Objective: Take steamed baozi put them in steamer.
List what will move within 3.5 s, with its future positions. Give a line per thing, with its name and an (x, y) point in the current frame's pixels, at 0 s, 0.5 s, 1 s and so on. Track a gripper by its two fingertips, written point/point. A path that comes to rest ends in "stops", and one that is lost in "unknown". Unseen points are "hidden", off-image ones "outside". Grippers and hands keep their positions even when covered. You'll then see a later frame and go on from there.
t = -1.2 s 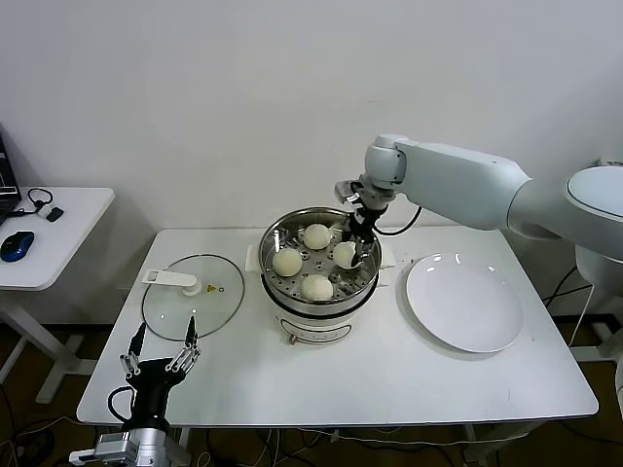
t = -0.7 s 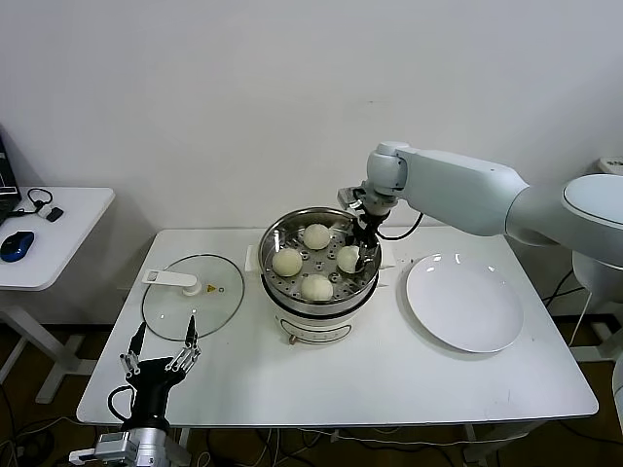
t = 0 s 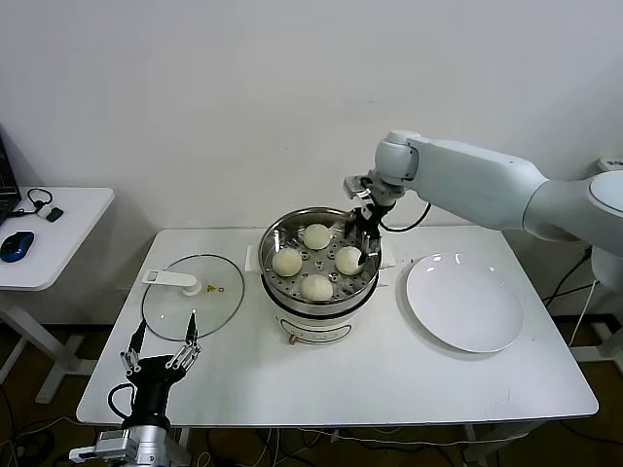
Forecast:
robot's left gripper: (144, 316)/(192, 310) (145, 314)/(193, 308) (151, 310)/(199, 306) (157, 312)/(205, 308) (161, 313)/(210, 309) (167, 314)/(215, 310) stops
robot's right gripper: (346, 243)/(359, 272) (344, 219)/(355, 250) (350, 191)/(349, 226) (377, 169)/(355, 203) (432, 195)/(395, 215) (459, 273)/(419, 283) (466, 302)/(426, 309) (463, 310)/(423, 317)

